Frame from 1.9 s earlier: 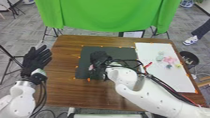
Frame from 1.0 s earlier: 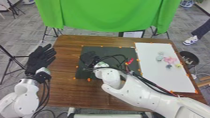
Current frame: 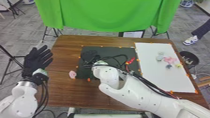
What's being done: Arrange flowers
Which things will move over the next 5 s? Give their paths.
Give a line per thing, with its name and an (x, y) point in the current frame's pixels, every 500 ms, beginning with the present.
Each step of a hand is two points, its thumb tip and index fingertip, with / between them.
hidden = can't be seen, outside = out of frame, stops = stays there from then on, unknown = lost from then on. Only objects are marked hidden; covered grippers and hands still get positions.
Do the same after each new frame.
pink rose head: (73, 74) (73, 74) (73, 74) hidden hidden hidden hidden hidden (87, 69) stops
left hand: (35, 48)/(46, 46) (29, 50)/(41, 48) (22, 51)/(37, 49) (23, 50)/(36, 48) stops
right hand: (87, 65)/(83, 61) (79, 70)/(74, 65) (72, 75)/(64, 69) (73, 78)/(68, 76) (76, 74)/(71, 72) (81, 70)/(76, 68) (81, 69)/(74, 67) (127, 55)/(118, 54) (161, 54)/(154, 53) (171, 66)/(168, 66) (171, 67)/(170, 69)

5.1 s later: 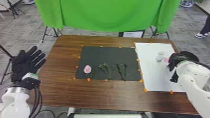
dark blue flower head: (169, 67) hidden hidden hidden (112, 54) (96, 51) hidden hidden (95, 62) stops
left hand: (23, 51)/(36, 47) (25, 51)/(37, 47) (24, 51)/(37, 48) (27, 50)/(39, 47) (30, 49)/(41, 46) (32, 46)/(44, 43) (29, 45)/(41, 43) (28, 45)/(39, 42) (27, 45)/(37, 42) (26, 45)/(36, 42) (28, 47)/(38, 43)
right hand: (171, 68)/(170, 70) (170, 68)/(168, 71) (170, 68)/(168, 70) (141, 61)/(139, 61) (114, 54)/(111, 52) (98, 53)/(95, 50) (97, 57)/(94, 55) (97, 61)/(93, 58) (97, 62)/(93, 59) (98, 61)/(94, 58) (112, 50)/(106, 49)

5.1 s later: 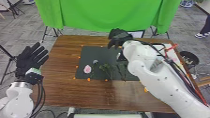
yellow flower head: (178, 66) (178, 66) (178, 66) (178, 66) hidden hidden hidden (106, 60) (102, 63) (103, 66) (103, 66)
left hand: (28, 47)/(39, 44) (28, 48)/(38, 45) (27, 49)/(38, 46) (27, 50)/(38, 47) (27, 51)/(38, 47) (26, 52)/(37, 48) (28, 54)/(39, 50) (34, 54)/(44, 51) stops
right hand: (116, 48)/(109, 47) (142, 56)/(136, 56) (168, 63)/(163, 65) (183, 68)/(178, 70) (180, 69)/(177, 72) (173, 69)/(170, 71) (143, 65)/(140, 64) (109, 61)/(106, 58) (105, 64)/(102, 61) (106, 66)/(103, 64) (109, 63)/(105, 63)

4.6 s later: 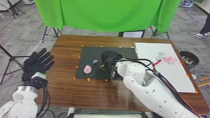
light blue rose head: (159, 58) (159, 58) hidden (159, 58) hidden hidden (152, 51) (124, 49) (114, 58) (111, 63) (111, 63)
left hand: (35, 53)/(45, 49) (34, 53)/(44, 49) (32, 53)/(43, 49) (29, 53)/(40, 49) (29, 53)/(40, 49) (29, 53)/(41, 49) (30, 52)/(42, 48) (32, 51)/(44, 47) (33, 50)/(45, 46) (32, 50)/(44, 46) (31, 50)/(42, 46)
right hand: (106, 66)/(103, 64) (110, 62)/(105, 62) (143, 52)/(136, 53) (157, 56)/(152, 58) (162, 60)/(158, 59) (162, 61)/(159, 60) (154, 54)/(151, 50) (127, 51)/(124, 48) (116, 60)/(113, 57) (113, 64)/(110, 61) (113, 64)/(109, 61)

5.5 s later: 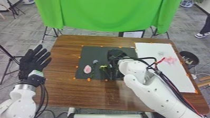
pink lily head: (170, 60) (170, 60) hidden (170, 60) (170, 60) (169, 61) (166, 64) (163, 56) (135, 54) (123, 61) (123, 64)
left hand: (31, 50)/(41, 46) (31, 50)/(42, 46) (30, 50)/(42, 46) (28, 52)/(39, 48) (28, 50)/(40, 46) (29, 49)/(40, 45) (30, 49)/(42, 45) (31, 50)/(42, 45) (31, 50)/(42, 46) (35, 52)/(46, 48) (34, 52)/(45, 47)
right hand: (113, 65)/(109, 62) (120, 61)/(114, 58) (146, 52)/(139, 52) (171, 55)/(164, 56) (170, 59)/(164, 62) (170, 62)/(164, 64) (170, 64)/(166, 61) (168, 58)/(164, 55) (141, 53)/(136, 52) (128, 60)/(124, 59) (126, 62)/(122, 62)

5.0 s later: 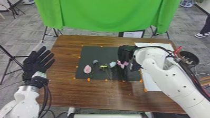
small whitish flower head: hidden hidden hidden (161, 53) hidden hidden hidden hidden (138, 67) (136, 67) (131, 69)
left hand: (34, 52)/(45, 47) (35, 51)/(45, 47) (35, 51)/(46, 46) (36, 50)/(46, 46) (36, 50)/(47, 46) (37, 50)/(48, 45) (37, 49)/(48, 45) (36, 49)/(47, 44) (35, 50)/(47, 45) (34, 50)/(47, 46) (33, 51)/(45, 46)
right hand: (126, 62)/(122, 62) (137, 59)/(130, 58) (147, 55)/(138, 54) (156, 53)/(145, 51) (159, 55)/(151, 54) (163, 57)/(156, 58) (164, 59)/(160, 62) (161, 61)/(158, 62) (149, 66)/(146, 65) (140, 69)/(137, 68) (136, 70)/(133, 69)

